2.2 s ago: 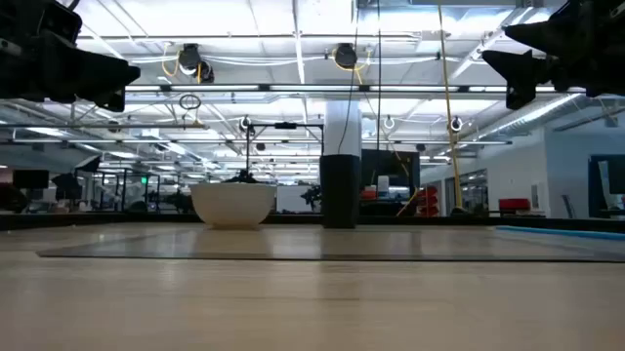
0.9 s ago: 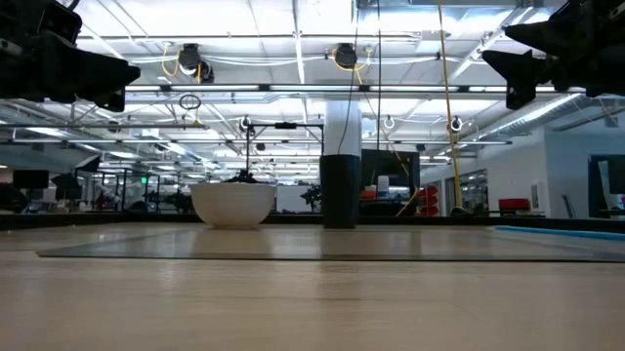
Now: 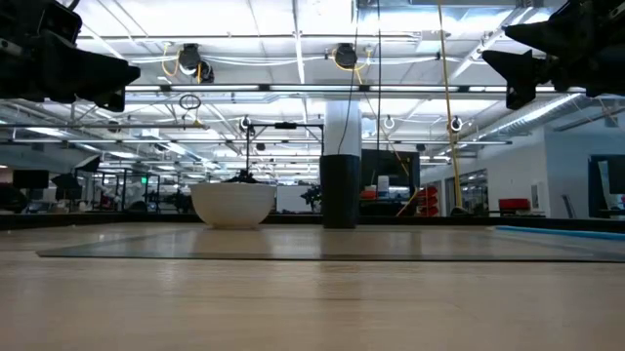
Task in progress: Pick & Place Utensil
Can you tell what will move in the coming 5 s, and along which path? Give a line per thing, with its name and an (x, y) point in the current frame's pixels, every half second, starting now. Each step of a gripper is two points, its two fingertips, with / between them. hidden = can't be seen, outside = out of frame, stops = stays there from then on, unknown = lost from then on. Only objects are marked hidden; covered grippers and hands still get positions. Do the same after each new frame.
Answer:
robot's left gripper: (171, 59)/(162, 52) (171, 59)/(162, 52) (178, 55)/(171, 47) outside (174, 14)/(169, 2) (177, 35)/(175, 23) (174, 5)/outside outside (224, 46)/(228, 38) (244, 92)/(251, 81) (248, 121)/(262, 107)
robot's right gripper: (502, 46)/(484, 69) (502, 42)/(484, 69) outside/(490, 31) outside/(492, 23) outside/(490, 25) (492, 16)/(480, 44) outside/(470, 14) outside outside outside/(413, 7) outside/(395, 14)

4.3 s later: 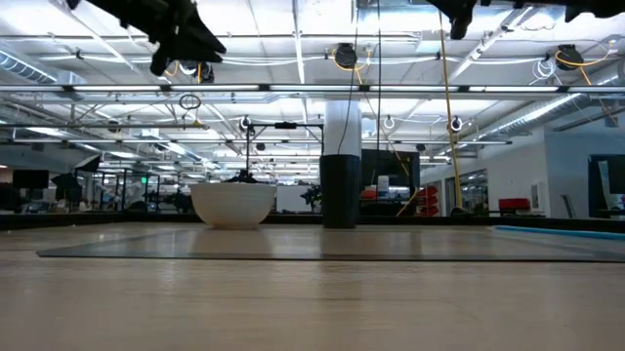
robot's left gripper: (245, 68)/(248, 61) (243, 118)/(257, 101) (248, 134)/(257, 126) (235, 170)/(244, 165) (235, 173)/(245, 169) (233, 190)/(240, 187) (232, 197)/(238, 195) (235, 196)/(236, 196) stops
robot's right gripper: outside outside/(405, 18) outside/(394, 27) (394, 4)/(395, 32) (395, 4)/(395, 33) (395, 12)/(397, 40) (395, 13)/(397, 40) (395, 13)/(397, 41) (397, 23)/(398, 51) (398, 31)/(400, 59) (398, 30)/(400, 58)

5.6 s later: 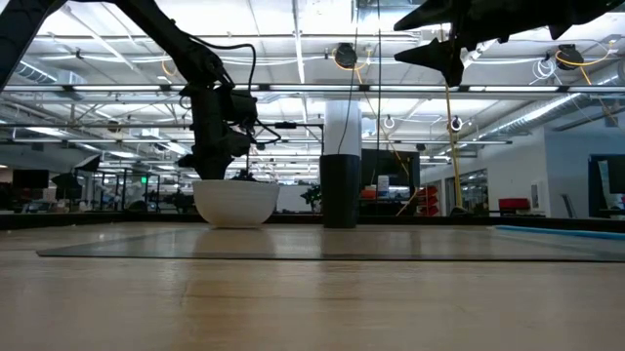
white bowl: (236, 203) (237, 178) (230, 121) (239, 108) (262, 133) (261, 160) (257, 187) (257, 198) stops
robot's left gripper: (232, 194)/(232, 194) (235, 179)/(235, 179) (229, 125)/(229, 125) (243, 90)/(243, 90) (264, 129)/(264, 129) (270, 152)/(271, 152) (255, 169)/(255, 169) (259, 168)/(259, 168) (261, 170)/(268, 164) (262, 162)/(271, 155) (236, 119)/(243, 111)

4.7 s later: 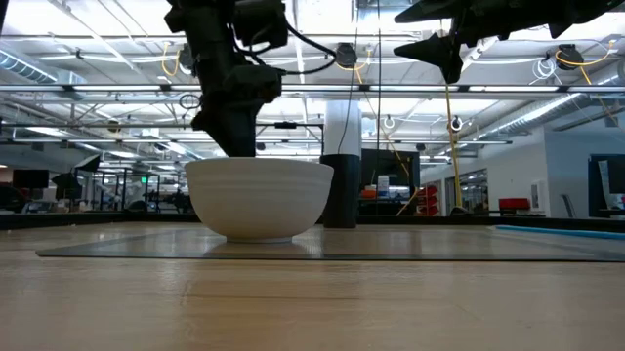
robot's left gripper: (263, 148)/(271, 141) (205, 96)/(210, 86) (149, 70)/(149, 52) (33, 93)/(20, 68) outside outside outside outside outside outside outside

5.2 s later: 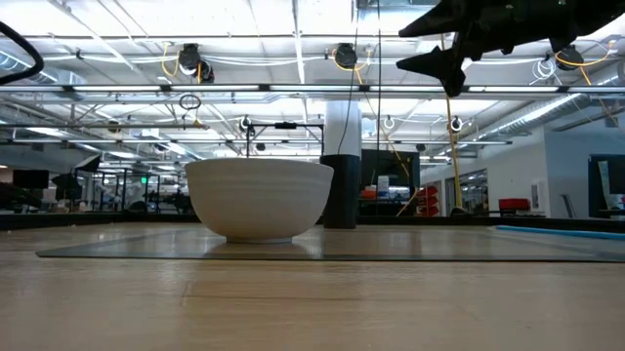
wooden-handled utensil: hidden (8, 238) (20, 237) (25, 236) (25, 236) (43, 233) (43, 233) (44, 232) (46, 231) (49, 230) (59, 231)
robot's left gripper: outside outside outside outside outside (52, 180)/(53, 180) (42, 184)/(56, 183) (29, 208)/(44, 206) (38, 207)/(42, 207) (81, 190)/(85, 189) (109, 172)/(109, 172)
robot's right gripper: (403, 33)/(402, 62) (400, 20)/(398, 49) stops

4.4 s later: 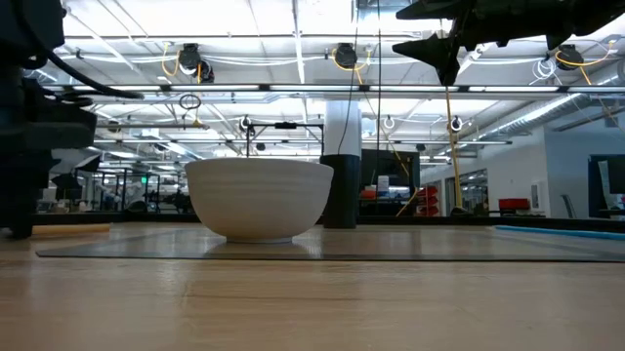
wooden-handled utensil: (47, 230) (57, 230) (68, 231) (74, 231) stops
robot's left gripper: (68, 196)/(72, 195) (110, 172)/(110, 172) (70, 187)/(82, 186) (80, 201)/(97, 197) (86, 193)/(100, 188) (82, 189)/(95, 183) (107, 190)/(119, 183) (82, 206)/(92, 201) (75, 207)/(78, 206) (83, 203)/(86, 202) (93, 199)/(96, 198)

